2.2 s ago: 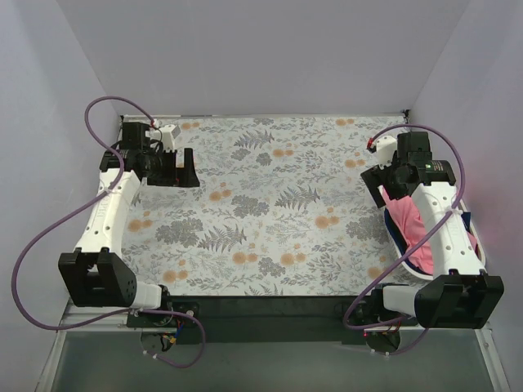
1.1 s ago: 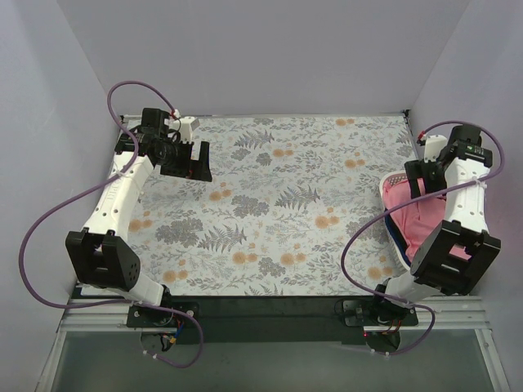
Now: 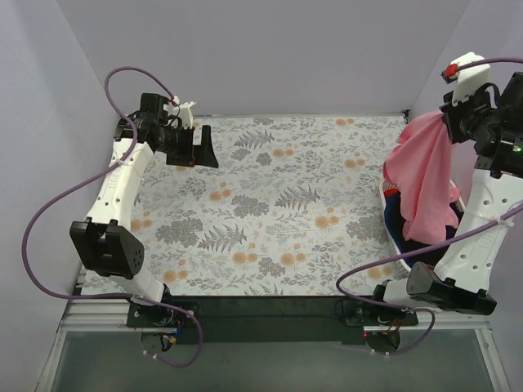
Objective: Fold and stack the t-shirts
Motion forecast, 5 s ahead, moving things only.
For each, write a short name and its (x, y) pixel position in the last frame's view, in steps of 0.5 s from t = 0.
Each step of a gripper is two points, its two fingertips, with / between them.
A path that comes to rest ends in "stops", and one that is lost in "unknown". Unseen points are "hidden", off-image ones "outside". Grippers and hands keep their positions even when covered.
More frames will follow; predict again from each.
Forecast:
pink t-shirt: (424, 175) (385, 139) (283, 160) (244, 189) (256, 206) stops
robot's left gripper: (199, 173)/(220, 155) (175, 160)/(187, 134) (174, 154)/(184, 128) (175, 179)/(190, 157) (181, 223)/(200, 211) (186, 242)/(206, 233) (185, 241)/(206, 232) (185, 241)/(206, 231) (191, 239)/(212, 234) (206, 241)/(220, 241) (210, 241)/(218, 241)
robot's right gripper: (446, 116)/(446, 116) (382, 59)/(382, 59) (291, 60)/(291, 60) (305, 161)/(314, 152) (301, 214)/(309, 202) (282, 242)/(288, 230) (278, 241)/(284, 230) (272, 238)/(277, 228) (277, 235)/(277, 235) (284, 230)/(284, 230) (292, 230)/(292, 230)

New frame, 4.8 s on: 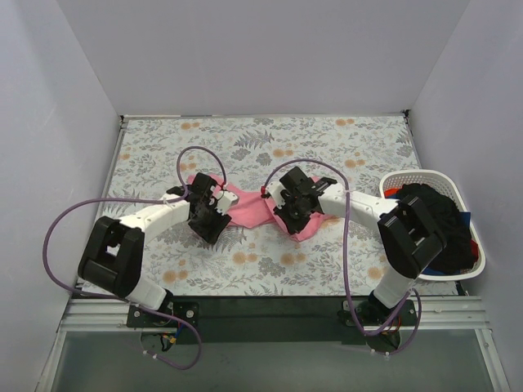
pink t-shirt: (258, 206) (260, 206) (261, 206) (261, 206) (259, 194) (256, 161) (275, 134) (304, 130) (276, 114) (252, 148) (261, 208)
robot's left gripper: (209, 241)/(220, 242) (213, 239)/(213, 239) (214, 237)/(225, 236) (214, 231)/(218, 231) (207, 210)/(207, 210) (172, 123)/(172, 123) (178, 117)/(178, 117) (213, 130)/(213, 130) (159, 85)/(159, 85) (92, 124)/(92, 124) (174, 139)/(174, 139)
robot's right gripper: (289, 231)/(289, 231) (296, 227)/(296, 227) (300, 222)/(300, 222) (304, 226)/(304, 226) (316, 214)/(316, 214) (347, 120)/(347, 120) (371, 79)/(371, 79) (395, 43)/(395, 43) (405, 37)/(405, 37) (423, 68)/(423, 68) (344, 116)/(344, 116)

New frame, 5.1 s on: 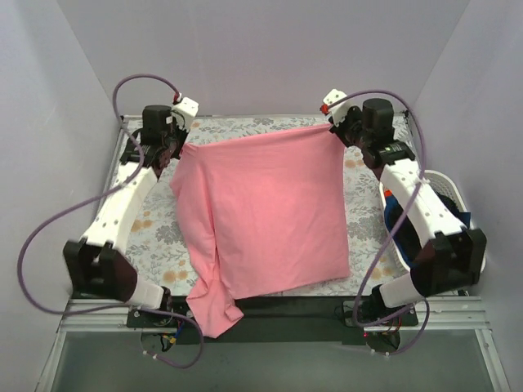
pink t-shirt: (262, 216) (254, 213) (252, 212) (252, 212) (245, 200) (245, 199) (246, 200) (247, 201) (248, 203) stops
robot's left gripper: (178, 145)/(178, 145) (184, 139)/(200, 133) (186, 169)/(193, 165) (182, 173)/(187, 169) (174, 153)/(185, 145) (171, 177)/(184, 171) (172, 244)/(184, 240) (164, 263)/(177, 260) (168, 238)/(180, 235) (168, 258)/(178, 256) (161, 249)/(178, 246)
robot's right gripper: (339, 122)/(339, 122) (324, 130)/(344, 113) (322, 162)/(329, 155) (320, 179)/(324, 175) (326, 178)/(332, 174) (326, 190)/(332, 184) (335, 228)/(339, 224) (338, 236)/(343, 231) (339, 238)/(343, 233) (339, 238)/(343, 234) (337, 248)/(346, 236)

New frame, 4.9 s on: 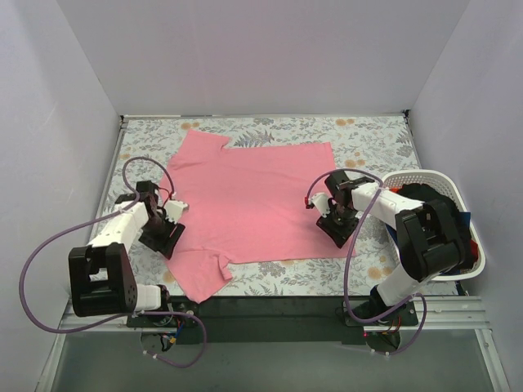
robot's left gripper: (162, 258)/(176, 256) (172, 166)/(188, 157) (183, 144)/(194, 132) (182, 146)/(193, 135) (181, 148)/(192, 137) (181, 145)/(192, 134) (184, 146)/(193, 140) (193, 143)/(193, 143) (195, 143)/(195, 143) (189, 133)/(189, 133) (189, 136)/(189, 136)
robot's right gripper: (338, 246)/(345, 237) (319, 163)/(332, 151) (318, 141)/(331, 135) (319, 141)/(331, 136) (318, 144)/(330, 139) (319, 144)/(328, 140) (320, 143)/(325, 141) (322, 142)/(322, 142) (327, 143)/(327, 143) (330, 140)/(330, 140) (331, 140)/(331, 140)

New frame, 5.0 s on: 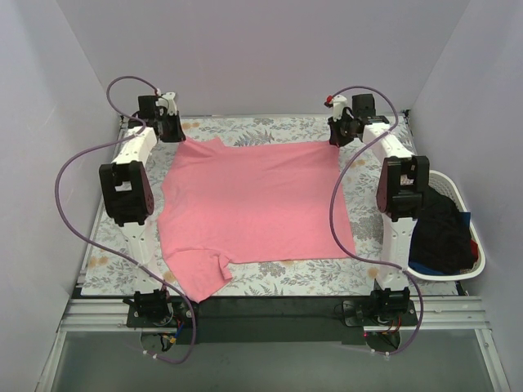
pink t-shirt: (248, 206) (249, 211) (249, 218) (249, 222) stops
robot's left gripper: (189, 136)/(189, 136) (184, 144)/(184, 144) (184, 165)/(184, 165) (186, 188)/(186, 188) (183, 185)/(183, 185) (183, 202)/(183, 202) (178, 192)/(187, 187) (184, 194)/(193, 188) (185, 197)/(193, 192) (190, 201)/(196, 197) (195, 200)/(195, 200)
robot's right gripper: (331, 140)/(331, 140) (334, 146)/(334, 146) (335, 158)/(335, 158) (335, 168)/(335, 168) (336, 169)/(336, 169) (336, 183)/(336, 183) (333, 184)/(343, 175) (327, 180)/(333, 173) (329, 191)/(334, 185) stops

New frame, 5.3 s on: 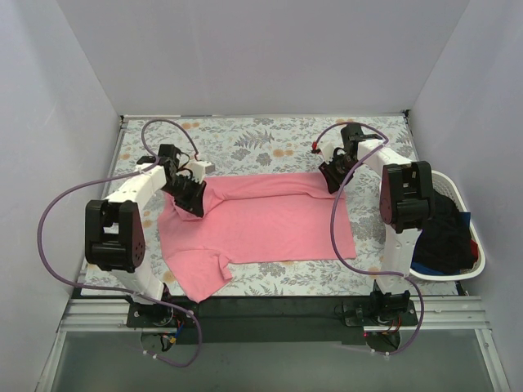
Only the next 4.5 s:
robot's left gripper: (207, 218)/(207, 218) (199, 241)/(206, 241) (213, 217)/(222, 214) (233, 218)/(241, 216) (234, 212)/(236, 212) (233, 214)/(240, 213) (235, 215)/(236, 215) (230, 218)/(230, 218) (226, 217)/(226, 217) (224, 217)/(230, 217)
robot's right gripper: (329, 192)/(334, 187) (330, 192)/(334, 188) (332, 197)/(336, 192) (332, 198)/(336, 193) (334, 200)/(339, 194) (335, 201)/(340, 194) (337, 205)/(343, 197) stops

